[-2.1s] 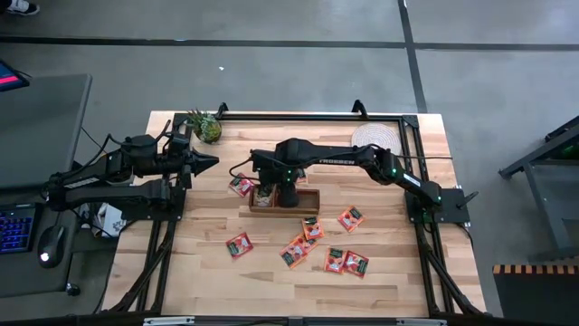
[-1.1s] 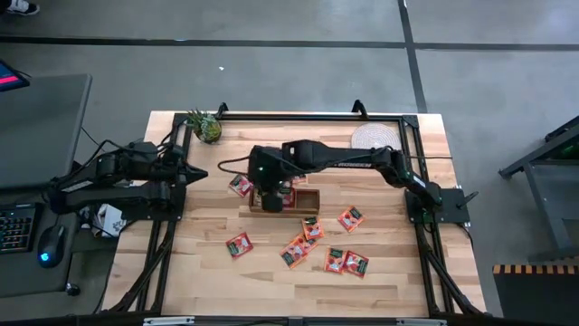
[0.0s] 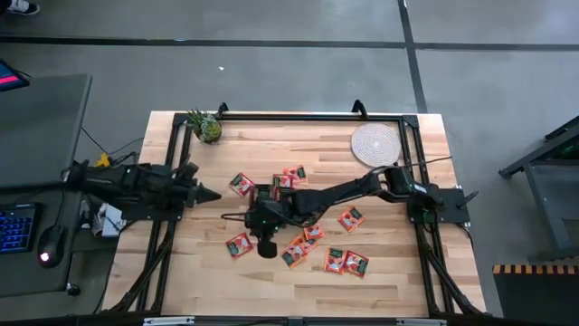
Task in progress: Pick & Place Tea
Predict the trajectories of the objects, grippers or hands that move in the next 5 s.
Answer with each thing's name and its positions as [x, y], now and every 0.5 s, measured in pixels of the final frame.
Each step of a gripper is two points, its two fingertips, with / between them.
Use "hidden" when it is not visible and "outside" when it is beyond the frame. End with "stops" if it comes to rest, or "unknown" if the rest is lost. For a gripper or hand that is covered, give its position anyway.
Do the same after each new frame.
robot's left gripper: [221, 196]/[221, 197] [226, 218]/[226, 219] [223, 247]/[224, 247] [224, 254]/[225, 254] [221, 252]/[222, 253] [222, 253]/[222, 253] [222, 253]/[223, 253] [225, 248]/[226, 248] [223, 247]/[225, 247] [223, 246]/[233, 247] [224, 245]/[234, 246]
robot's right gripper: [251, 234]/[251, 234] [252, 234]/[252, 234] [250, 244]/[250, 244] [247, 249]/[247, 249] stops

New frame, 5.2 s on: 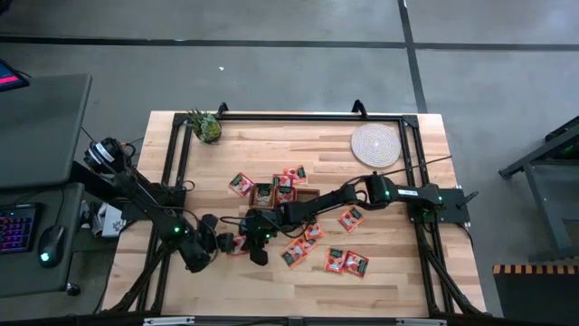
red tea packet: [239, 245] [239, 245] [239, 244] [241, 243] [241, 239] [242, 210] [257, 192] [277, 186] [281, 188] [285, 191] [286, 193]
robot's left gripper: [227, 243]/[237, 243] [231, 239]/[238, 239] [234, 240]/[234, 240] [234, 238]/[234, 238] [236, 236]/[236, 236] [236, 207]/[236, 207] [253, 182]/[253, 182] [280, 182]/[280, 182] [284, 185]/[284, 185] [280, 193]/[280, 193] [281, 202]/[281, 202]
robot's right gripper: [242, 250]/[242, 250] [242, 250]/[242, 250] [242, 250]/[242, 250] [243, 248]/[243, 248] [261, 223]/[261, 223] [284, 198]/[284, 198] [311, 183]/[311, 183] [347, 162]/[347, 162] [353, 165]/[353, 165] [340, 182]/[340, 182] [337, 182]/[337, 182]

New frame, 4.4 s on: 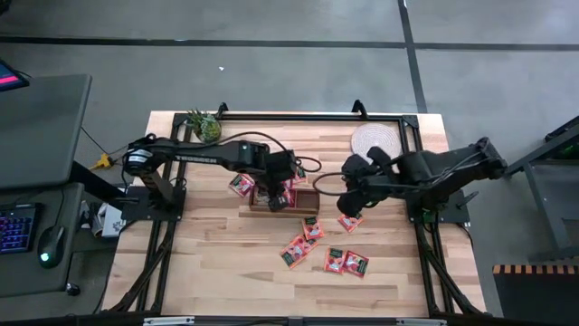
robot's left gripper: [281, 192]/[281, 192] [285, 200]/[285, 200] [281, 207]/[281, 207] [280, 203]/[280, 203] [281, 198]/[281, 198] [279, 171]/[279, 171] [251, 165]/[251, 165] [232, 177]/[232, 177] [229, 183]/[233, 184] [223, 180]/[234, 181] [224, 185]/[234, 183]

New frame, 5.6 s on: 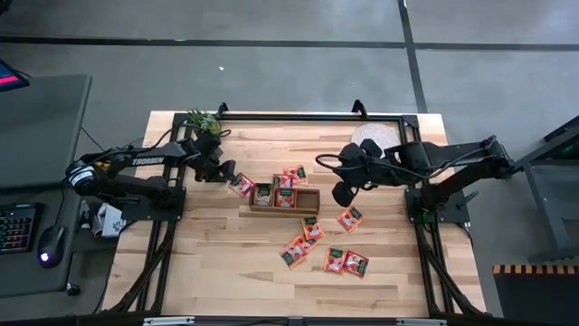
red tea packet: [241, 185] [241, 185] [242, 185] [244, 185] [245, 186] [246, 181] [249, 168] [255, 167] [262, 177] [269, 187] [274, 191]
robot's left gripper: [224, 186]/[234, 185] [225, 189]/[235, 188] [227, 191]/[237, 191] [229, 191]/[235, 190] [230, 191]/[230, 191] [233, 179]/[233, 179] [239, 166]/[239, 166] [246, 159]/[246, 159] [258, 173]/[258, 173] [271, 191]/[271, 191] [274, 192]/[274, 192]

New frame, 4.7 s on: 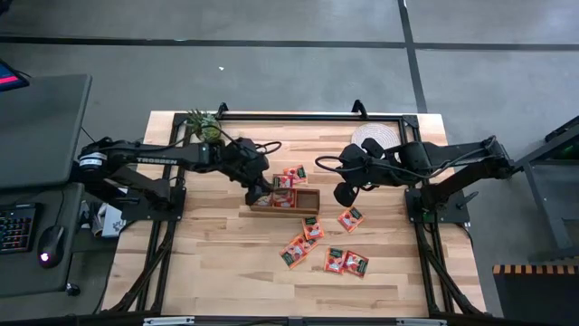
red tea packet: [271, 191] [276, 191] [280, 190] [284, 193] [284, 196] stops
robot's left gripper: [273, 191]/[273, 191] [275, 192]/[275, 192] [281, 191]/[281, 191] [284, 188]/[284, 188] [282, 187]/[282, 187] [279, 189]/[279, 189] [278, 186]/[278, 186] [277, 185]/[278, 187] [280, 174]/[282, 183] [286, 168]/[288, 178] [291, 189]/[292, 200]
robot's right gripper: [336, 170]/[336, 170] [336, 170]/[336, 170] [336, 170]/[336, 170] [336, 169]/[336, 169] [336, 169]/[336, 169] [336, 170]/[336, 170] [336, 170]/[336, 170] [336, 170]/[336, 170] [339, 171]/[339, 171] [366, 169]/[366, 169] [377, 196]/[377, 196]

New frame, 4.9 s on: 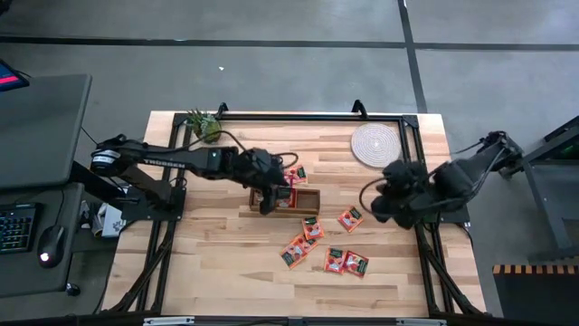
robot's left gripper: [289, 186]/[290, 196] [299, 201]/[300, 212] [317, 224]/[317, 234] [340, 240]/[339, 251] [341, 257]/[340, 263] [351, 263]/[351, 263] [349, 273]/[349, 273] [350, 272]/[350, 272] [349, 272]/[349, 272] [351, 267]/[351, 267] [350, 261]/[350, 261]
robot's right gripper: [377, 187]/[377, 187] [361, 231]/[361, 231] [368, 242]/[368, 242] [384, 245]/[384, 245] [398, 234]/[398, 234] [402, 246]/[402, 246] [394, 276]/[394, 276] [394, 314]/[394, 314] [379, 295]/[379, 295] [371, 288]/[371, 288] [375, 288]/[375, 288]

